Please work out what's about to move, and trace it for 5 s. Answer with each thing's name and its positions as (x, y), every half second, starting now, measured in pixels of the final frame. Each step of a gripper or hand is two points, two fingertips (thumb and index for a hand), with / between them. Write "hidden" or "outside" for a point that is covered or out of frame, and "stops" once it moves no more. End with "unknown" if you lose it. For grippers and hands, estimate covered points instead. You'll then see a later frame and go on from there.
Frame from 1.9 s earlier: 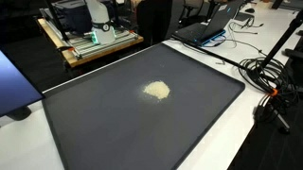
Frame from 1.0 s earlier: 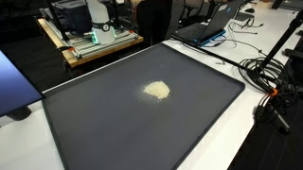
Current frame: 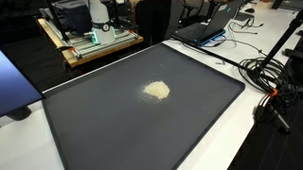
human hand on the left: outside outside outside (130, 1)/(127, 4) outside outside (147, 6)/(143, 11) outside outside outside outside
gripper: outside outside outside outside outside outside outside outside outside (171, 1)/(173, 2) (165, 37)/(167, 37)

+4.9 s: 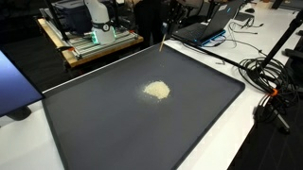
wooden stick: (163, 41) (171, 55) (174, 65) (173, 69) (174, 71) (178, 76) (178, 79) (176, 79) (172, 79) (167, 82) (161, 84)
gripper: (165, 34)/(167, 34) (173, 50)/(175, 50) (176, 59)/(178, 60) (176, 64)/(177, 65) (176, 66)/(178, 67) (182, 72)/(183, 73) (182, 73)/(184, 74) (179, 73)/(181, 74) (172, 74)/(175, 73) (164, 77)/(167, 76) (158, 80)/(161, 79)

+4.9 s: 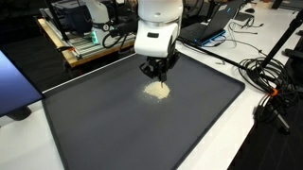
wooden stick: (162, 84) (158, 87) (154, 91) (146, 87) (141, 80) (145, 70) (149, 64) (149, 62) (153, 55) (159, 53) (167, 59)
gripper: (158, 80)/(161, 78) (157, 82)/(161, 80) (149, 89)/(152, 87) (140, 85)/(143, 83) (133, 77)/(136, 76) (139, 65)/(142, 64) (144, 59)/(148, 58) (146, 55)/(149, 55) (153, 47)/(156, 47) (161, 46)/(163, 47) (171, 51)/(172, 53)

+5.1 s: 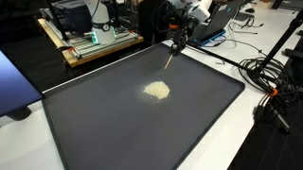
wooden stick: (169, 60) (170, 61) (171, 61) (176, 62) (177, 64) (178, 62) (174, 58) (167, 55) (164, 56) (162, 61) (162, 69)
gripper: (173, 54)/(174, 55) (174, 55)/(175, 57) (176, 55)/(176, 57) (180, 56)/(180, 58) (181, 60)/(180, 62) (183, 56)/(183, 58) (178, 51)/(178, 53) (169, 48)/(170, 49) (166, 49)/(168, 49) (162, 55)/(163, 55) (161, 63)/(162, 62)

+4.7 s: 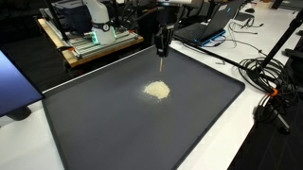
wooden stick: (161, 63) (163, 71) (164, 79) (164, 84) (164, 86) (165, 86) (167, 84) (171, 75) (174, 67) (177, 69) (177, 73)
gripper: (162, 57)/(163, 56) (162, 66)/(163, 65) (164, 75)/(165, 74) (164, 81)/(165, 80) (165, 83)/(166, 82) (165, 83)/(166, 81) (168, 80)/(169, 79) (173, 68)/(174, 68) (178, 58)/(178, 59) (182, 64)/(182, 65) (181, 73)/(181, 75)

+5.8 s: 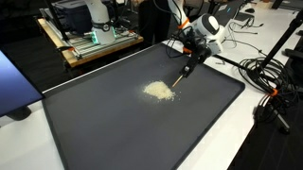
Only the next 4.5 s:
wooden stick: (178, 80) (180, 74) (179, 74) (177, 74) (176, 74) (174, 75) (168, 77) hidden hidden hidden
gripper: (184, 74)/(183, 76) (186, 68)/(186, 69) (184, 67)/(184, 67) (179, 68)/(181, 67) (178, 68)/(180, 67) (174, 71)/(176, 69) (167, 77)/(168, 74) (162, 79)/(164, 76) (163, 87)/(165, 85) (164, 93)/(165, 91)

